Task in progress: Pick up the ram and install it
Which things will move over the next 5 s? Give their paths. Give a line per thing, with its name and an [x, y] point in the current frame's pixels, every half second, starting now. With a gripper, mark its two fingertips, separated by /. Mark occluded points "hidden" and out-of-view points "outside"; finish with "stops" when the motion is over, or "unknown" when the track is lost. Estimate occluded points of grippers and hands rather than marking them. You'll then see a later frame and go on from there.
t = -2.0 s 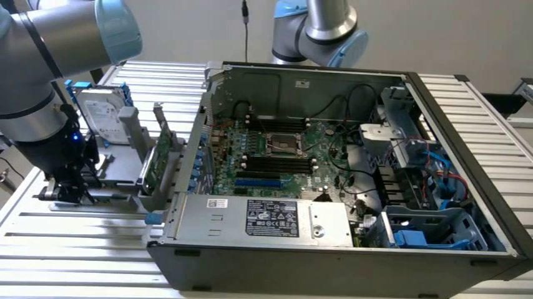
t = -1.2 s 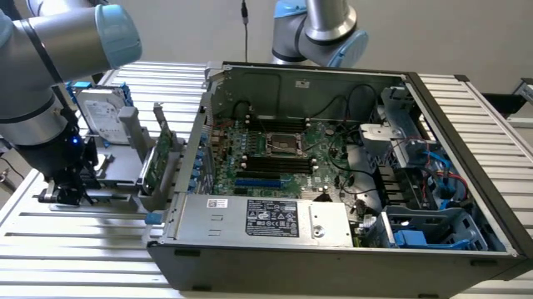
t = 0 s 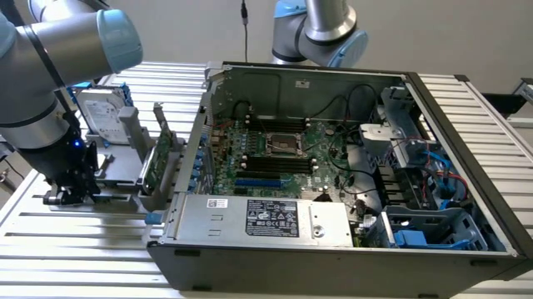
green RAM stick: [92, 197] [92, 197] [92, 196] [92, 196] [92, 196] [91, 195] [90, 193] [89, 191] [86, 186] [82, 180] [78, 174]
gripper: [93, 196]/[89, 204] [92, 197]/[89, 204] [91, 199]/[90, 201] [91, 199]/[90, 201] [91, 199]/[90, 201] [91, 199]/[90, 200] [90, 197]/[89, 199] [88, 194]/[87, 196] [85, 189]/[83, 190] [79, 181]/[78, 182] [74, 172]/[73, 174]

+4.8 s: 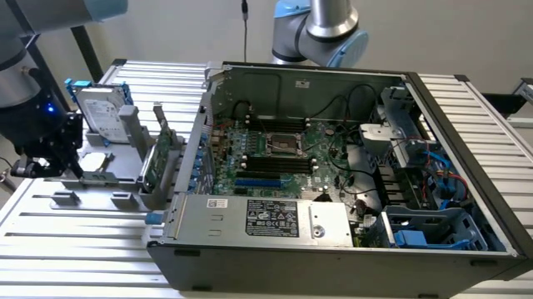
green RAM stick: [80, 177] [76, 170] [72, 162] [68, 155] [64, 147] [61, 142] [59, 138] [56, 133] [63, 127] [73, 121] [87, 116]
gripper: [76, 176]/[75, 178] [71, 167]/[69, 169] [65, 158]/[64, 159] [63, 149]/[61, 151] [62, 145]/[61, 147] [62, 141]/[60, 143] [61, 137]/[59, 138] [60, 131]/[58, 133] [63, 125]/[61, 127] [75, 119]/[74, 120] [88, 112]/[87, 114]

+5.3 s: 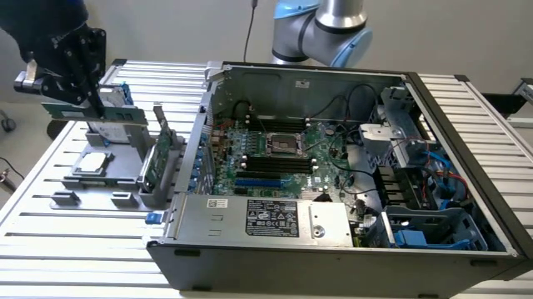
green RAM stick: [95, 113] [112, 113] [129, 113] [146, 114] [164, 114] [181, 115] [198, 114] [215, 113] [228, 109] [240, 104] [250, 100]
gripper: [98, 110]/[96, 112] [115, 110]/[113, 111] [131, 110]/[130, 112] [148, 111]/[147, 112] [165, 111]/[164, 113] [182, 111]/[181, 113] [198, 111]/[198, 113] [215, 110]/[215, 112] [231, 108]/[230, 110] [242, 103]/[241, 105] [250, 99]/[250, 100]

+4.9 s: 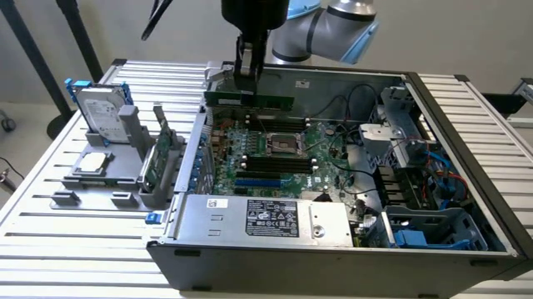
green RAM stick: [249, 100] [255, 98] [261, 96] [266, 94] [272, 92] [276, 95] [278, 100] [280, 107] [282, 115] [283, 117] [284, 119]
gripper: [249, 100]/[249, 101] [256, 95]/[256, 97] [263, 92]/[263, 93] [269, 89]/[269, 90] [273, 91]/[273, 92] [275, 96]/[275, 97] [278, 101]/[278, 102] [280, 107]/[280, 108] [282, 115]/[282, 116] [284, 121]/[284, 123] [285, 123]/[285, 125]

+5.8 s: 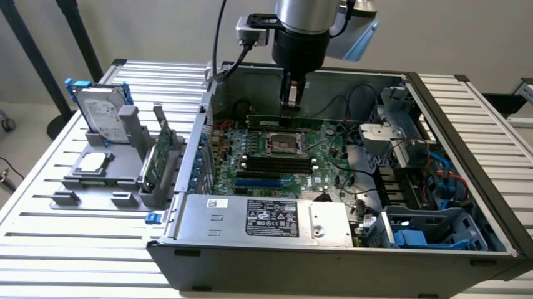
green RAM stick: [285, 123] [285, 123] [285, 124] [285, 127] [285, 131] [284, 135] [284, 138] [283, 141] [282, 145] [282, 148] [281, 151]
gripper: [285, 123]/[285, 125] [285, 123]/[285, 125] [285, 124]/[285, 125] [285, 127]/[284, 129] [284, 131]/[284, 133] [284, 135]/[284, 136] [283, 138]/[283, 140] [283, 142]/[283, 143] [282, 146]/[282, 147] [282, 149]/[282, 151] [282, 153]/[281, 155]

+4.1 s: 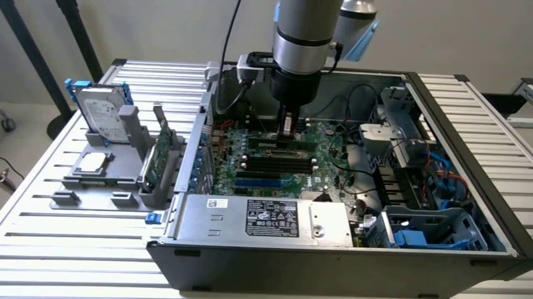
green RAM stick: [282, 145] [282, 149] [281, 152] [281, 155] [281, 156] [280, 158] stops
gripper: [282, 146]/[282, 148] [282, 150]/[282, 152] [281, 154]/[281, 155] [281, 157]/[281, 158] [281, 158]/[281, 159] [281, 159]/[281, 160] stops

